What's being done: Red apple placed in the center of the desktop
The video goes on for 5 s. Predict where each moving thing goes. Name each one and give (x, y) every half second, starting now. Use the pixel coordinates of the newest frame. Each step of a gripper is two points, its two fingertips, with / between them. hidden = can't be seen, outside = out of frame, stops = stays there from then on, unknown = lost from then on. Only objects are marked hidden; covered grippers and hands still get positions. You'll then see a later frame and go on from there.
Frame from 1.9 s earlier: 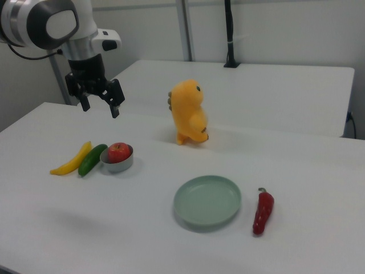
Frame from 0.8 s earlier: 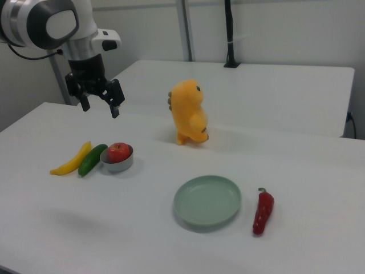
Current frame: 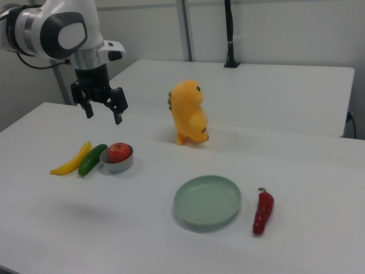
red apple: (119, 154) (119, 154) (119, 154) (119, 154) (119, 154) (119, 154) (118, 154) (118, 150) (116, 140) (109, 125) (108, 126)
gripper: (119, 123)/(93, 117) (122, 116)/(97, 113) (125, 131)/(102, 129) (128, 142)/(105, 140) (128, 147)/(106, 146) (130, 149)/(108, 149) (127, 150)/(110, 151) (127, 149)/(110, 150) (124, 136)/(107, 137) (114, 115)/(96, 117) (117, 113)/(97, 112)

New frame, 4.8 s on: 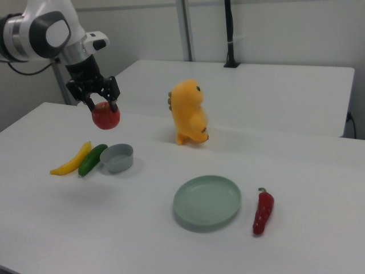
red apple: (106, 115) (112, 142) (119, 171) (127, 197) (131, 200) (134, 203) (137, 205) stops
gripper: (115, 110)/(96, 111) (124, 126)/(103, 125) (131, 169)/(109, 167) (139, 195)/(118, 193) (146, 201)/(126, 200) (148, 202)/(128, 199) (147, 186)/(122, 181) (140, 136)/(117, 128) (118, 112)/(97, 102) (101, 109)/(79, 100) (115, 106)/(89, 101)

